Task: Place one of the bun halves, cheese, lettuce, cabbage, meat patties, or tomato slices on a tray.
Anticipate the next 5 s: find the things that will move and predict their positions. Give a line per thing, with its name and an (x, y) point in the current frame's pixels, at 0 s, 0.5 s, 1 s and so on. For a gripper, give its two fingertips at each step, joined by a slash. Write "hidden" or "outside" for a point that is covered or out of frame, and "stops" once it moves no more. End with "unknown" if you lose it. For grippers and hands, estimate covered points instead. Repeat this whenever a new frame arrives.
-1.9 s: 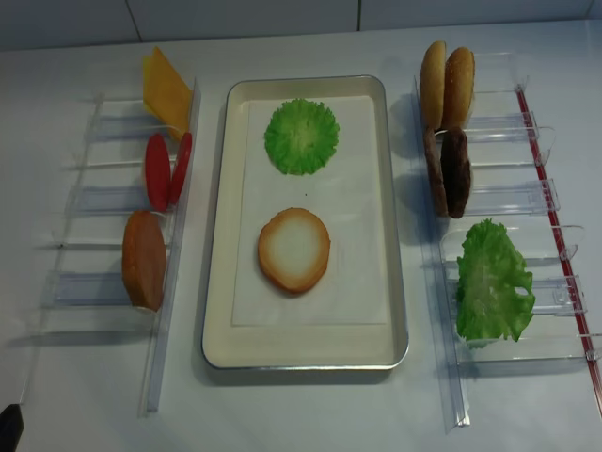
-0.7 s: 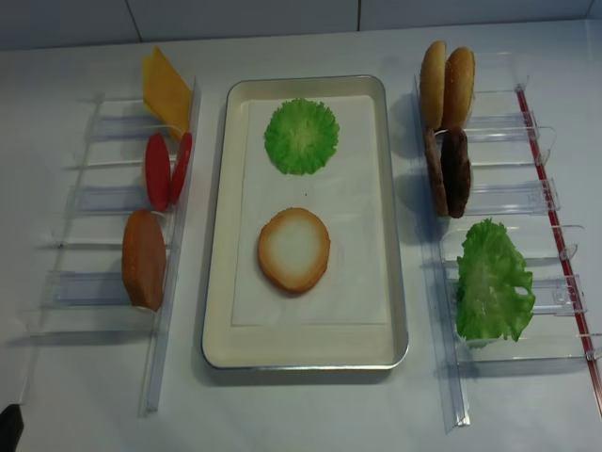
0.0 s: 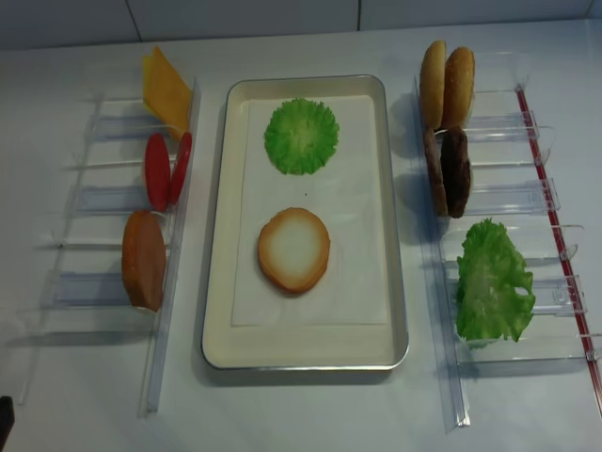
red tomato slice: (181, 169) (181, 169) (181, 169) (181, 169) (181, 169) (181, 169) (181, 169) (177, 169) (182, 153) (190, 129) (195, 120)
black robot gripper: (8, 397)/(0, 388) (46, 364)/(1, 349) (79, 299)/(35, 290) (112, 235)/(69, 231) (152, 177)/(107, 174) (189, 169)/(146, 161) (200, 178)/(159, 170) (191, 177)/(168, 171) (188, 157)/(174, 153) (190, 132)/(178, 129) (190, 122)/(181, 121)

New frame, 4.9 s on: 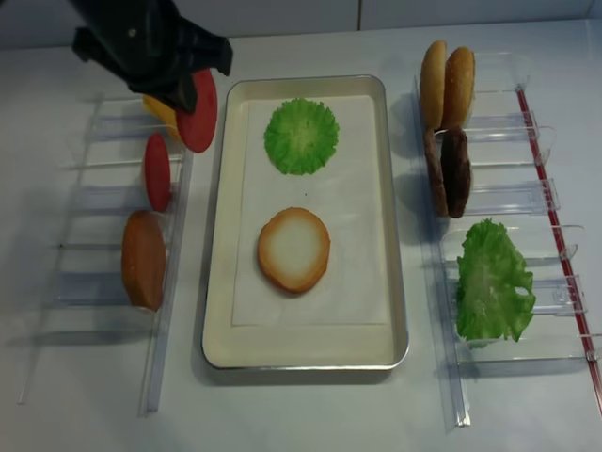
red tomato slice: (197, 109) (204, 188) (265, 282) (299, 253) (300, 250) (301, 246) (301, 242) (299, 236) (299, 239) (299, 234) (301, 242)
black robot gripper: (192, 111)/(182, 109) (196, 190)/(188, 193) (254, 281)/(247, 288) (290, 251)/(283, 256) (291, 247)/(284, 252) (292, 243)/(285, 248) (293, 240)/(286, 246) (291, 234)/(284, 241) (292, 236)/(285, 244) (290, 231)/(283, 238) (291, 239)/(284, 246)

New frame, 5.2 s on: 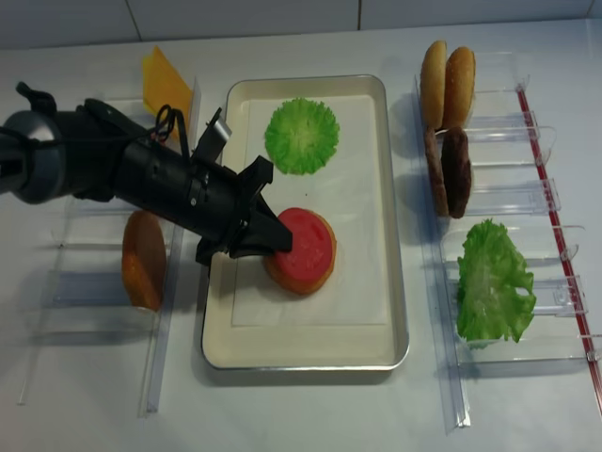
black robot gripper: (292, 242)/(284, 250) (293, 241)/(275, 253) (292, 244)/(274, 259) (289, 244)/(271, 263) (289, 242)/(268, 262) (286, 244)/(265, 264) (284, 238)/(262, 259) (269, 214)/(243, 234) (235, 220)/(202, 227) (191, 271)/(158, 277) (143, 316)/(105, 325)

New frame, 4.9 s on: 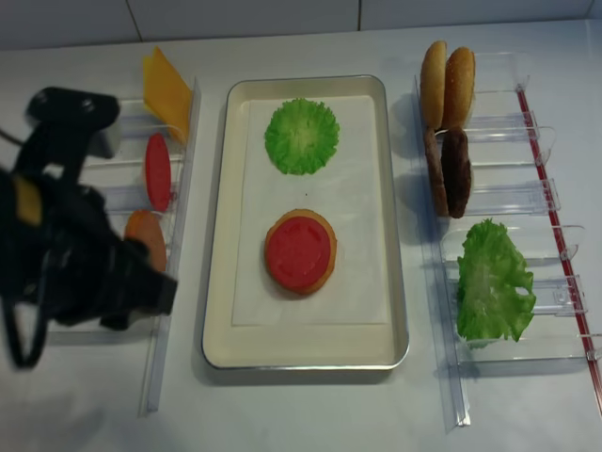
black robot gripper: (158, 309)/(121, 326) (94, 339)/(54, 324) (31, 410)/(6, 389) (7, 438)/(0, 421) (46, 438)/(6, 448) (59, 438)/(11, 450) (54, 429)/(7, 433) (47, 418)/(2, 411) (41, 411)/(0, 400) (12, 403)/(0, 394) (12, 403)/(0, 394)

